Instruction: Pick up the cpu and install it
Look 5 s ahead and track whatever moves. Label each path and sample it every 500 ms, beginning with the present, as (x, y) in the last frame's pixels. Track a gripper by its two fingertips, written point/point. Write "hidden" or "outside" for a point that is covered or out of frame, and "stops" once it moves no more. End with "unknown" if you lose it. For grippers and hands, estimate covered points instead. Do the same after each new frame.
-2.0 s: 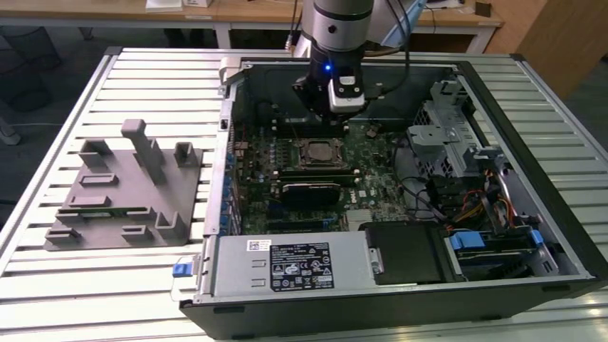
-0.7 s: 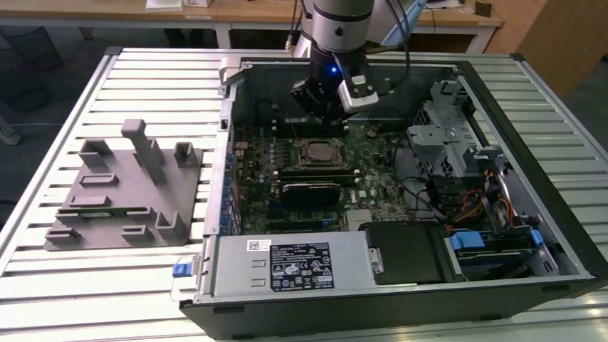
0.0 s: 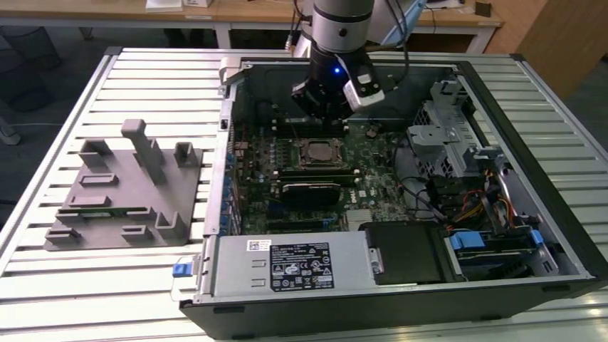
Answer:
gripper: (325, 136)/(324, 136) (324, 136)/(324, 136) (321, 136)/(321, 136) (321, 136)/(320, 136) (320, 136)/(320, 136) (320, 136)/(319, 136) (316, 136)/(316, 136) (309, 136)/(309, 136) (304, 137)/(304, 137) (301, 137)/(301, 137) (296, 137)/(296, 137)

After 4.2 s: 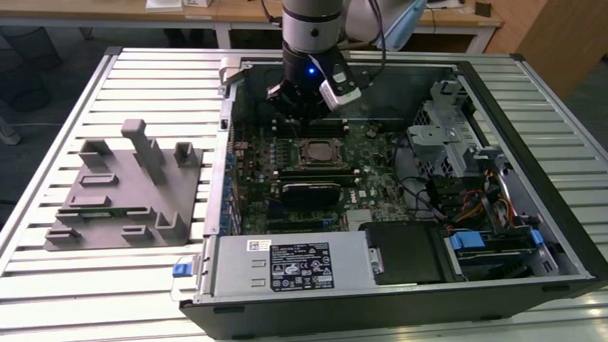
gripper: (303, 137)/(303, 137) (299, 137)/(299, 137) (295, 136)/(295, 136) (290, 136)/(290, 136) (286, 133)/(286, 133) (283, 129)/(283, 129) (283, 128)/(282, 128) (283, 126)/(282, 126) (283, 126)/(283, 126) (289, 126)/(289, 126) (295, 126)/(295, 126)

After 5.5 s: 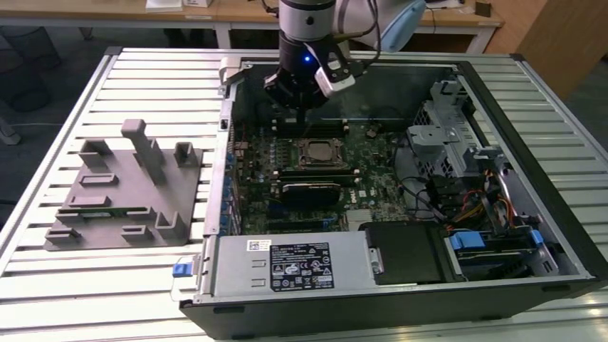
gripper: (301, 126)/(300, 126) (302, 126)/(302, 126) (303, 126)/(302, 126) (303, 127)/(303, 127) (304, 127)/(304, 127) (305, 127)/(305, 127) (306, 127)/(305, 127) (309, 128)/(309, 128) (313, 129)/(312, 129) stops

